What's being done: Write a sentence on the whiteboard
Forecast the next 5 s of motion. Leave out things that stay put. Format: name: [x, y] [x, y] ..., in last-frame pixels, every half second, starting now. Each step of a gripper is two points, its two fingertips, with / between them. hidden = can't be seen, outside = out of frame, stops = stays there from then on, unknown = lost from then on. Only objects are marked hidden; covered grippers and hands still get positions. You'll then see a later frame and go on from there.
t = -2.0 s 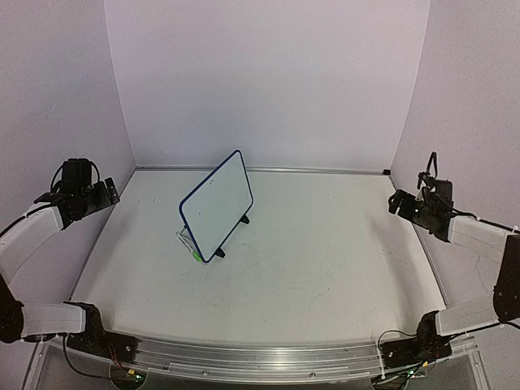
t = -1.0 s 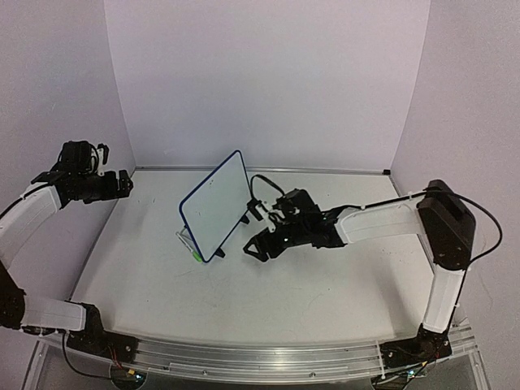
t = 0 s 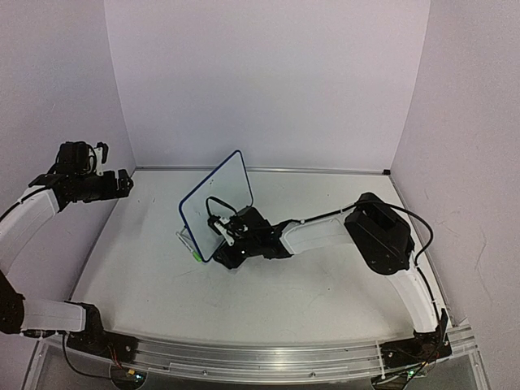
blue-framed whiteboard: [216, 206] [217, 205] [234, 204] [270, 205] [283, 209] stops
white marker pen: [188, 245] [188, 245] [188, 245] [188, 245] [188, 245] [188, 245] [188, 245] [188, 245] [187, 245] [186, 247] [198, 253]
green marker cap: [197, 256] [197, 256] [197, 256] [197, 256] [197, 256] [197, 256] [197, 256] [197, 256] [195, 257] [188, 260] [192, 267]
left gripper: [133, 185]/[130, 182] [134, 186]/[131, 183] [136, 187]/[132, 183] [137, 186]/[134, 183] [139, 188]/[135, 184] [159, 216]/[151, 211] [185, 239]/[172, 240] [193, 238]/[173, 242] [193, 239]/[175, 243] [190, 241]/[181, 242] [200, 249]/[196, 248]
right gripper: [214, 258]/[222, 248] [213, 255]/[218, 248] [222, 251]/[226, 247] [240, 249]/[244, 245] [253, 248]/[258, 245] [253, 257]/[264, 253] [284, 234]/[293, 231] [309, 218]/[316, 214] [307, 219]/[315, 215] [308, 218]/[315, 214] [302, 219]/[309, 215]

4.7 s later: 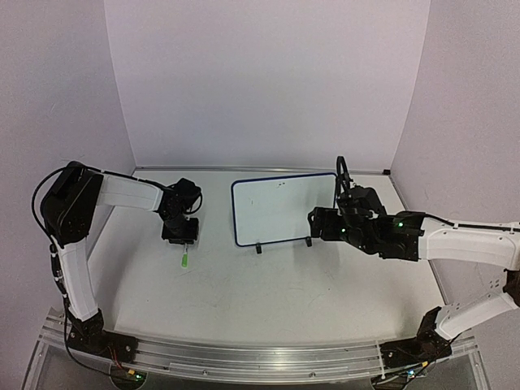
white marker pen: [186, 248] [206, 257] [226, 265] [246, 273] [265, 275] [270, 277] [272, 278] [272, 277] [273, 270] [278, 258] [279, 256]
green marker cap: [184, 261] [198, 271] [211, 281] [226, 291] [242, 293] [246, 293] [248, 293] [248, 292] [250, 284] hidden [254, 268]
left gripper: [188, 242]/[184, 242] [208, 253]/[204, 252] [228, 265]/[224, 262] [248, 275]/[246, 271] [268, 278]/[265, 273] [273, 280]/[271, 275] [275, 280]/[272, 276] [275, 279]/[272, 274] [275, 275]/[272, 270] [275, 278]/[267, 264] [262, 279]/[255, 265]
right gripper: [308, 218]/[315, 214] [299, 220]/[304, 216] [289, 223]/[293, 218] [283, 231]/[282, 225] [287, 261]/[276, 251] [281, 274]/[272, 264] [276, 283]/[271, 274] [275, 288]/[271, 280] [278, 281]/[275, 275] [282, 269]/[278, 263] [283, 267]/[280, 262]

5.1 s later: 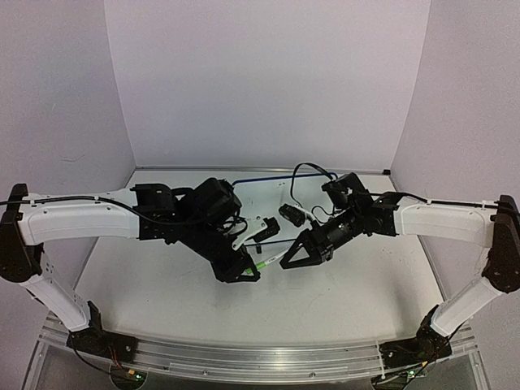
white marker pen: [279, 256] [282, 255] [283, 258] [284, 259] [285, 260] [286, 259] [290, 227] [292, 204] [288, 203] [288, 204] [296, 200]
green marker cap: [254, 268] [258, 268] [259, 272] [260, 273] [262, 274] [262, 273] [264, 234] [264, 207] [260, 207] [255, 208] [240, 205]
left gripper: [258, 279]/[251, 266] [261, 282]/[253, 268] [263, 285]/[254, 271] [264, 286]/[256, 271] [266, 287]/[257, 272] [268, 289]/[259, 273] [255, 239]/[250, 231] [258, 213]/[256, 208] [263, 211]/[261, 206] [261, 210]/[260, 206] [246, 207]/[245, 203]
right gripper: [284, 267]/[280, 262] [285, 266]/[282, 261] [284, 266]/[279, 258] [284, 265]/[280, 258] [284, 265]/[281, 258] [283, 264]/[280, 258] [286, 230]/[286, 226] [288, 207]/[288, 203] [284, 206]/[285, 202] [285, 206]/[286, 202] [296, 203]/[297, 199]

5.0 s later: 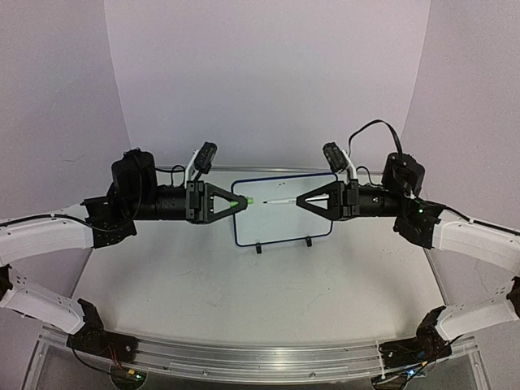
white marker pen: [296, 200] [304, 205] [308, 214] [310, 221] [309, 219] [302, 212] [292, 206] [282, 200] [276, 198] [272, 196] [269, 195]
green marker cap: [241, 202] [224, 246] [226, 273] [236, 291] [237, 301] stops
left gripper: [247, 204]/[246, 200] [235, 248]/[234, 244] [234, 272]/[233, 267] [236, 283]/[235, 277] [233, 269]/[230, 263] [229, 212]/[227, 206] [234, 196]/[232, 190] [238, 196]/[237, 191] stops
right gripper: [296, 202]/[297, 198] [303, 207]/[304, 204] [306, 215]/[307, 212] [307, 223]/[307, 219] [305, 221]/[306, 218] [298, 215]/[299, 211] [288, 208]/[289, 204] [278, 202]/[279, 198] [272, 200]/[273, 196] [268, 199]/[269, 194] [265, 197]/[266, 193]

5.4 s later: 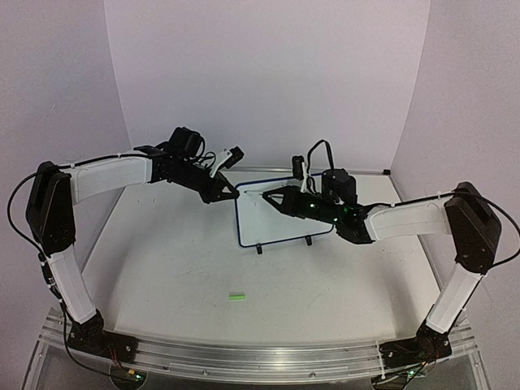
white marker pen: [266, 193] [266, 197] [264, 201] [265, 202] [267, 204] [268, 200] [268, 199] [268, 200] [270, 201] [271, 203] [271, 205]
right gripper: [262, 196]/[263, 193] [261, 199]/[263, 196] [260, 203]/[262, 199] [260, 205]/[262, 201] [263, 207]/[264, 204] [264, 203]/[265, 200] [264, 201]/[265, 198] [264, 203]/[265, 199] [266, 203]/[268, 199] [267, 206]/[268, 201] [268, 208]/[269, 204]

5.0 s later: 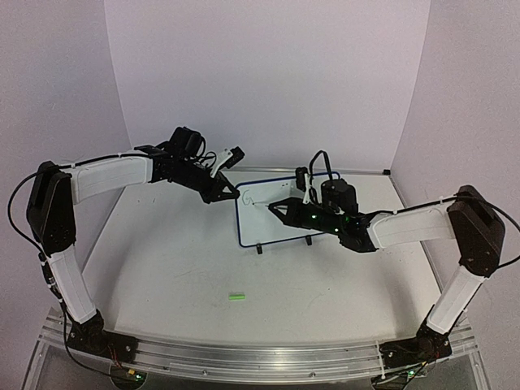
white marker pen: [271, 206] [277, 203] [279, 199] [277, 199] [275, 201] [276, 201] [279, 200] [279, 200] [278, 199] [279, 197] [288, 197]
right gripper: [268, 208]/[269, 204] [272, 205]/[274, 201] [274, 201]/[276, 197] [273, 201]/[274, 197] [271, 203]/[272, 200] [272, 203]/[274, 200] [274, 202]/[275, 198] [274, 202]/[275, 198] [274, 201]/[275, 198] [275, 200]/[277, 197] [284, 200]/[286, 196]

